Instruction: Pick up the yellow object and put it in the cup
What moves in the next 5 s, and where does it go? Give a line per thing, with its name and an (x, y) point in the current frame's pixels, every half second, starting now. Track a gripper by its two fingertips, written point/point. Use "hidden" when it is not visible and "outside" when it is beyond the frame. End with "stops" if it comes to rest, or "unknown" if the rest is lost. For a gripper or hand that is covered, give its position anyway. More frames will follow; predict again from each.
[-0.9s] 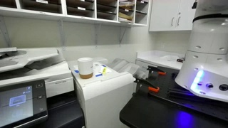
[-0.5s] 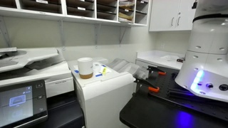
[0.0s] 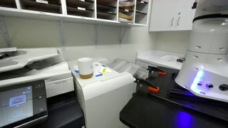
yellow highlighter: (104, 71) (104, 71) (104, 71) (104, 71) (104, 71) (104, 71) (104, 71) (104, 71) (104, 71) (102, 70) (104, 61)
gripper: outside outside (125, 19)/(113, 16) (121, 31)/(108, 29) (122, 33)/(109, 32) (119, 49)/(107, 49) (116, 61)/(104, 61) (113, 67)/(102, 68) (108, 69)/(101, 69) (105, 68)/(102, 68) (106, 58)/(104, 58)

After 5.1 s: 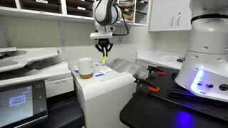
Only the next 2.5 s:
yellow highlighter: (104, 59) (101, 55) (98, 50) (93, 49) (90, 55) (86, 63)
gripper: (107, 56)/(104, 56) (105, 50)/(103, 50) (102, 44)/(99, 44) (97, 43)/(95, 43) (94, 49)/(92, 49) (91, 50)/(82, 50)

